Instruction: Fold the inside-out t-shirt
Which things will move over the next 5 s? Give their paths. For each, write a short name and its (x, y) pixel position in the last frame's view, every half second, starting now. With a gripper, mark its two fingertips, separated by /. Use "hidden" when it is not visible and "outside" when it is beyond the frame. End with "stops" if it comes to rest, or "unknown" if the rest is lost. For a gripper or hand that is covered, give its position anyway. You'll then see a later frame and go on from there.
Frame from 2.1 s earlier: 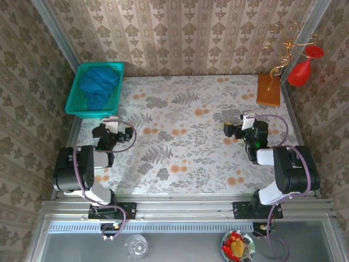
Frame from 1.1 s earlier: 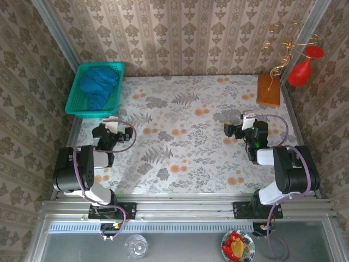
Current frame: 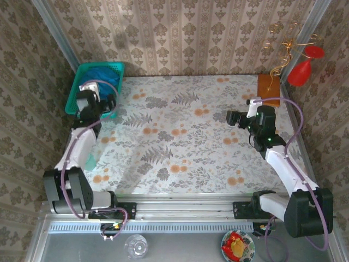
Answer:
blue t-shirt: (99, 86) (99, 86) (99, 86) (99, 86) (99, 84) (137, 86) (182, 121) (195, 141) stops
robot's left gripper: (89, 100)/(109, 97) (90, 99)/(105, 95) (93, 97)/(105, 90) (101, 90)/(102, 89) (89, 65)/(89, 64) (121, 44)/(122, 44) (174, 97)/(182, 100) (159, 126)/(167, 128) (155, 138)/(164, 138) (157, 141)/(164, 141) (159, 142)/(160, 142)
robot's right gripper: (230, 111)/(248, 111) (223, 112)/(241, 111) (223, 112)/(241, 112) (220, 110)/(239, 109) (221, 107)/(240, 105) (226, 104)/(246, 102) (225, 110)/(241, 112) (214, 127)/(228, 128) (205, 122)/(219, 122) (188, 115)/(199, 112) (194, 117)/(195, 116)

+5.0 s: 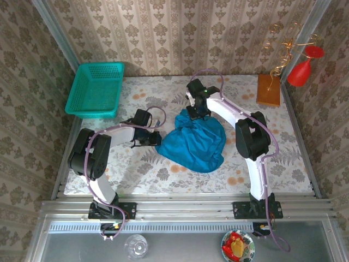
blue t-shirt: (195, 141) (181, 112) (197, 103) (196, 134) (197, 136) (199, 132) (201, 123) (203, 107) (194, 135) (189, 147) (189, 147)
robot's left gripper: (159, 142)/(160, 142) (137, 99)/(138, 99) (121, 103)/(121, 103) (137, 142)/(137, 142) (136, 141)/(136, 141) (135, 138)/(135, 138) (123, 96)/(124, 96) (117, 86)/(117, 86) (129, 116)/(129, 116) stops
robot's right gripper: (194, 117)/(195, 116) (211, 76)/(212, 76) (251, 105)/(254, 105) (230, 122)/(237, 122) (203, 123)/(211, 123) (203, 120)/(203, 120) (231, 67)/(231, 67) (257, 63)/(258, 63) (230, 101)/(235, 101) (224, 130)/(232, 131) (224, 132)/(224, 132)

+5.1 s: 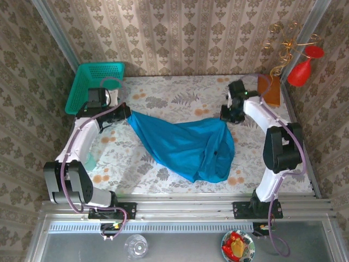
blue t-shirt: (189, 146) (195, 81) (185, 120) (181, 130) (182, 130) (201, 119) (220, 108) (208, 114) (188, 121) (186, 122) (187, 125)
robot's left gripper: (130, 112)/(130, 112) (114, 86)/(114, 86) (124, 131)/(124, 130) (124, 130)/(125, 130) (125, 130)/(125, 130) (126, 123)/(126, 123) (135, 88)/(136, 89) (133, 120)/(133, 120) (130, 125)/(130, 125) (129, 131)/(130, 131) (129, 129)/(130, 129)
robot's right gripper: (225, 120)/(225, 120) (261, 66)/(262, 66) (247, 119)/(256, 121) (221, 132)/(228, 133) (213, 137)/(213, 137) (240, 94)/(240, 94) (279, 55)/(280, 55) (225, 54)/(228, 54) (205, 109)/(210, 108) (212, 142)/(219, 142) (218, 129)/(218, 129)

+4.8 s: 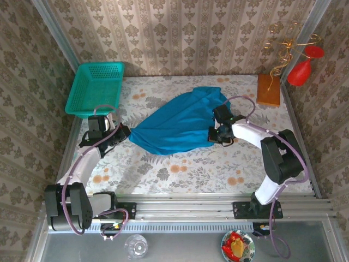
blue t-shirt: (185, 122) (190, 129) (191, 138) (184, 134) (184, 134) (195, 117) (205, 107) (205, 103) (196, 109) (194, 128) (193, 135)
robot's left gripper: (129, 130)/(130, 130) (131, 127)/(131, 126) (138, 132)/(138, 131) (135, 120)/(136, 120) (136, 120)/(136, 120) (129, 105)/(129, 105) (116, 73)/(117, 73) (131, 82)/(131, 81) (127, 82)/(128, 82) (140, 134)/(144, 132) (146, 129)/(150, 128)
robot's right gripper: (212, 140)/(212, 140) (231, 110)/(232, 110) (227, 122)/(232, 123) (200, 153)/(205, 151) (202, 157)/(208, 157) (214, 120)/(215, 120) (267, 75)/(268, 75) (242, 79)/(243, 79) (244, 84)/(245, 84) (225, 125)/(231, 126) (195, 158)/(202, 156)

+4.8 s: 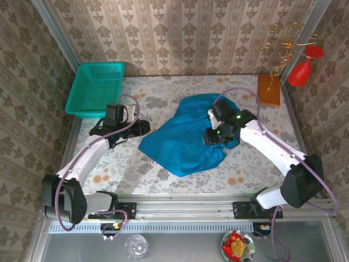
blue t-shirt: (193, 135) (193, 135) (196, 132) (200, 129) (203, 127) (202, 126) (201, 126) (202, 125) (204, 123) (204, 120) (201, 124)
robot's left gripper: (146, 128)/(150, 127) (142, 129)/(146, 127) (139, 129)/(142, 128) (156, 121)/(161, 124) (189, 123)/(195, 137) (199, 121)/(204, 134) (209, 104)/(209, 105) (209, 101)/(209, 102) (210, 107)/(210, 107) (212, 112)/(212, 112) (201, 101)/(202, 101)
robot's right gripper: (207, 141)/(213, 140) (181, 173)/(188, 168) (184, 170)/(184, 170) (199, 140)/(199, 140) (207, 131)/(207, 131) (207, 124)/(207, 124) (210, 133)/(213, 133) (194, 151)/(194, 151) (206, 131)/(208, 132) (193, 122)/(203, 123) (201, 134)/(202, 134)

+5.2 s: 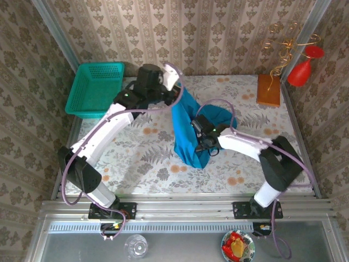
blue t-shirt: (197, 129) (190, 125) (183, 142) (183, 146) (184, 147) (185, 147) (196, 150) (208, 152) (220, 154) (205, 145) (198, 144)
robot's left gripper: (181, 90)/(182, 90) (146, 95)/(146, 95) (136, 122)/(137, 122) (163, 117)/(172, 118) (184, 142)/(191, 145) (182, 144)/(183, 144) (147, 115)/(148, 115) (172, 134)/(179, 136) (191, 145)/(198, 147) (186, 146)/(186, 147) (159, 144)/(159, 144)
robot's right gripper: (199, 144)/(200, 144) (206, 113)/(206, 112) (230, 144)/(231, 144) (212, 143)/(222, 143) (202, 149)/(213, 147) (214, 146)/(214, 145) (230, 130)/(231, 130) (224, 151)/(236, 150) (218, 145)/(226, 143) (221, 129)/(222, 129) (244, 131)/(245, 131)

